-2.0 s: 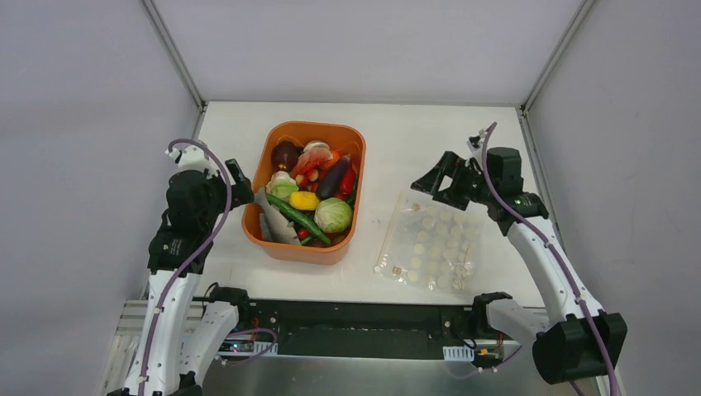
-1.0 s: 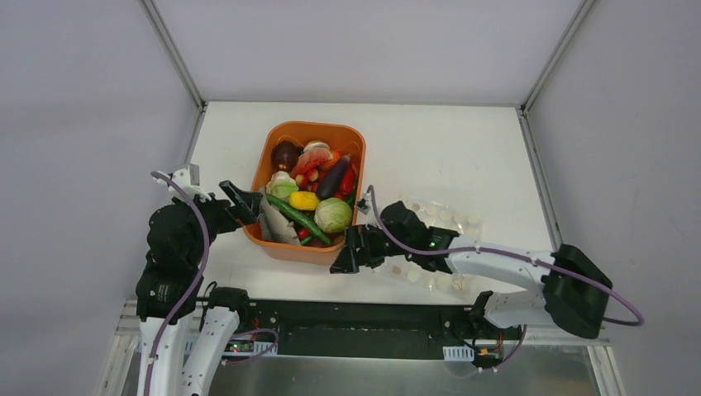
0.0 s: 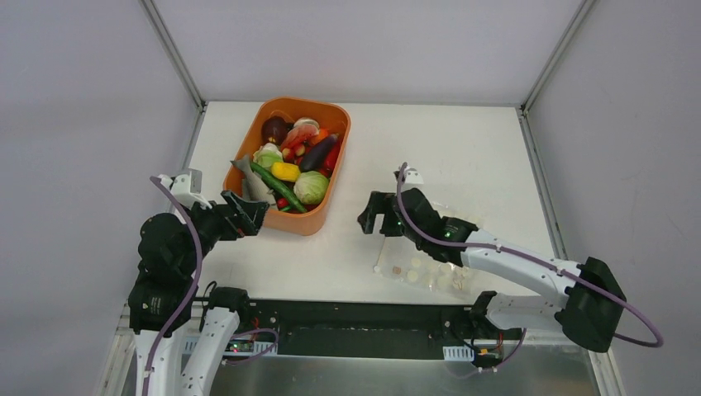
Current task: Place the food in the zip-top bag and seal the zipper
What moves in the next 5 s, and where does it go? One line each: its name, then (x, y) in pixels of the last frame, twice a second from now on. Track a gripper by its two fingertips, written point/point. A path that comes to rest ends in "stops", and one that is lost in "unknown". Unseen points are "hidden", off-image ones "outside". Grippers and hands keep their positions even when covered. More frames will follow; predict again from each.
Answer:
clear zip-top bag with white dots: (429, 243) (429, 243) (429, 243) (429, 244) (425, 243) (417, 235) (418, 231) stops
robot's left gripper: (238, 203)/(267, 200) (245, 204)/(273, 202) (245, 204)/(273, 202) (245, 204)/(273, 202) (258, 209)/(284, 211) (287, 216)/(308, 224) (336, 221)/(360, 233) (371, 220)/(389, 227) (377, 216)/(394, 223) (377, 220)/(392, 226) (378, 224)/(390, 229)
robot's right gripper: (360, 218)/(387, 218) (389, 220)/(409, 222) (386, 227)/(400, 227) (388, 227)/(393, 227) (382, 230)/(382, 230) (379, 224)/(379, 224) (387, 216)/(387, 216) (393, 218)/(393, 218) stops

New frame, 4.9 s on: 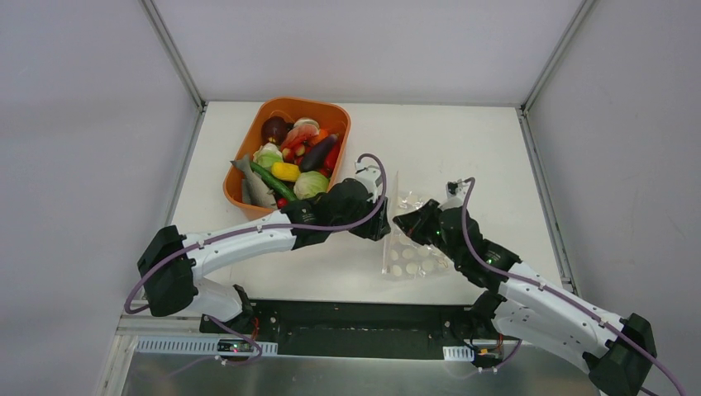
clear zip-top bag with white dots: (421, 230) (419, 230) (416, 225) (414, 223) (414, 223) (412, 225) (406, 225) (407, 223) (405, 222) (410, 213) (416, 220)
robot's left gripper: (378, 223)/(390, 228) (383, 226)/(384, 226) (397, 219)/(397, 219) (391, 219)/(391, 219) (393, 221)/(393, 221) (392, 222)/(392, 222) (384, 224)/(384, 224) (388, 221)/(388, 221) (385, 221)/(385, 221) (357, 208)/(357, 208) (371, 212)/(371, 212)
robot's right gripper: (395, 218)/(395, 218) (396, 216)/(396, 216) (400, 213)/(405, 214) (400, 205)/(412, 210) (397, 206)/(401, 207) (395, 213)/(396, 214) (396, 217)/(396, 217) (388, 213)/(392, 215) (394, 217)/(394, 217) (415, 213)/(415, 213) (402, 213)/(402, 213)

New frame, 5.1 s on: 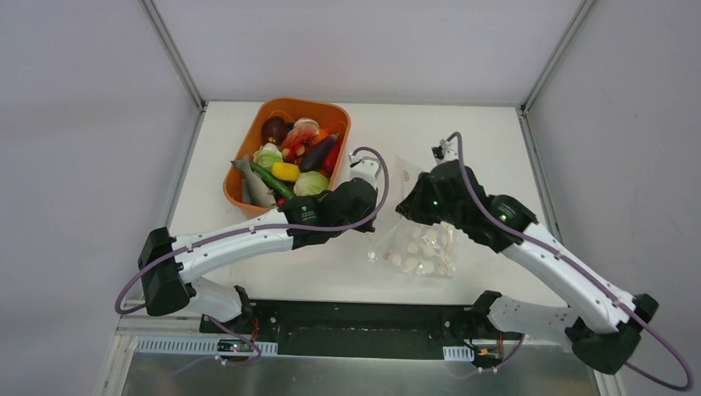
clear zip-top bag with white dots: (416, 221) (391, 210) (396, 210) stops
robot's left gripper: (375, 213)/(375, 213) (347, 205)/(347, 205) (351, 205)/(360, 206) (354, 198)/(379, 202) (330, 188)/(361, 194) (255, 169)/(288, 164) (240, 179)/(269, 168) (243, 170)/(265, 162) (251, 168)/(254, 167) (243, 167)/(244, 167) (230, 157)/(231, 156)
robot's right gripper: (399, 208)/(399, 208) (388, 193)/(388, 193) (392, 195)/(392, 195) (394, 193)/(394, 193) (389, 194)/(389, 194) stops

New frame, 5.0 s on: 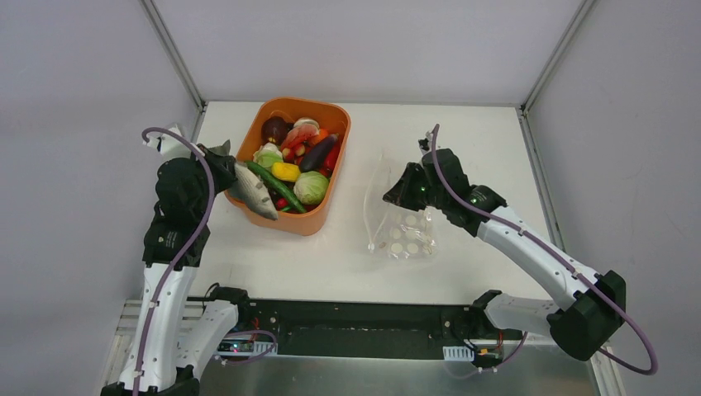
clear zip-top bag with white dots: (400, 210) (398, 209) (394, 208) (392, 208) (390, 206) (390, 201) (391, 195) (388, 195) (386, 197) (389, 197) (393, 196)
grey toy fish: (248, 185) (278, 187) (315, 194) (332, 182) (344, 184) (354, 192) (364, 199) (377, 211) (385, 220) (388, 222) (392, 222)
robot's left gripper: (230, 156)/(231, 156) (256, 157)/(257, 157) (294, 167)/(295, 167) (308, 156)/(308, 156) (321, 157)/(321, 156) (339, 156)/(339, 156) (350, 152)/(350, 152) (355, 159)/(378, 156) (339, 147)/(374, 148) (362, 180)/(384, 185) (371, 183)/(371, 183)
robot's right gripper: (385, 196)/(385, 196) (385, 194)/(385, 194) (382, 192)/(382, 192) (379, 193)/(379, 193) (376, 194)/(376, 194) (377, 191)/(377, 191) (382, 180)/(382, 180) (385, 172)/(385, 172) (394, 175)/(394, 175) (397, 181)/(397, 181) (407, 181)/(407, 181)

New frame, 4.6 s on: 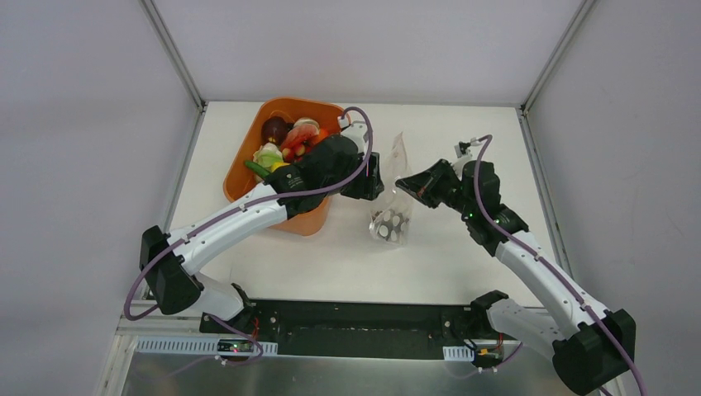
yellow toy corn: (285, 172) (285, 172) (285, 172) hidden hidden (285, 172) (285, 174) (285, 177) (286, 180) (290, 173) (319, 179)
robot's left gripper: (366, 181)/(382, 185) (371, 183)/(371, 183) (372, 179)/(374, 179) (341, 174)/(371, 177) (298, 168)/(332, 170) (262, 163)/(294, 159) (272, 165)/(295, 163) (277, 176)/(292, 175) (278, 180)/(289, 179) (269, 172)/(281, 171) (306, 179)/(317, 181)
robot's right gripper: (398, 181)/(398, 181) (413, 179)/(413, 179) (418, 189)/(418, 189) (397, 188)/(397, 188) stops

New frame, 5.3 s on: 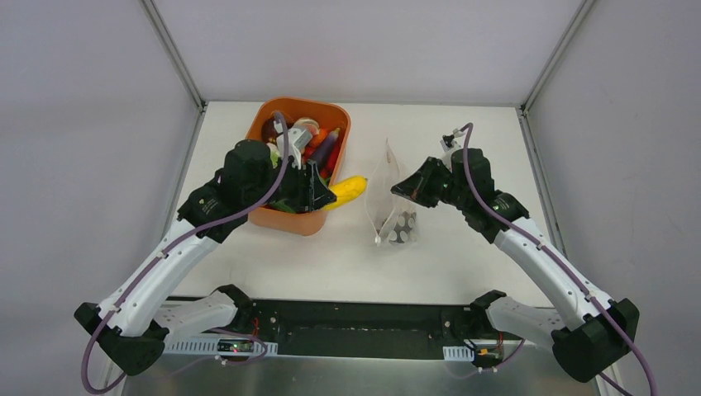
yellow toy corn: (345, 191) (367, 194) (374, 189) (372, 199) (378, 212) (386, 210) (392, 208) stops
robot's left gripper: (326, 192)/(336, 196) (352, 194)/(363, 198) (362, 184)/(375, 188) (362, 193)/(375, 197) (360, 195)/(380, 203) (328, 184)/(357, 193) (275, 184)/(309, 185) (241, 160)/(275, 156) (246, 160)/(278, 158) (255, 163)/(279, 161) (258, 162)/(276, 161)

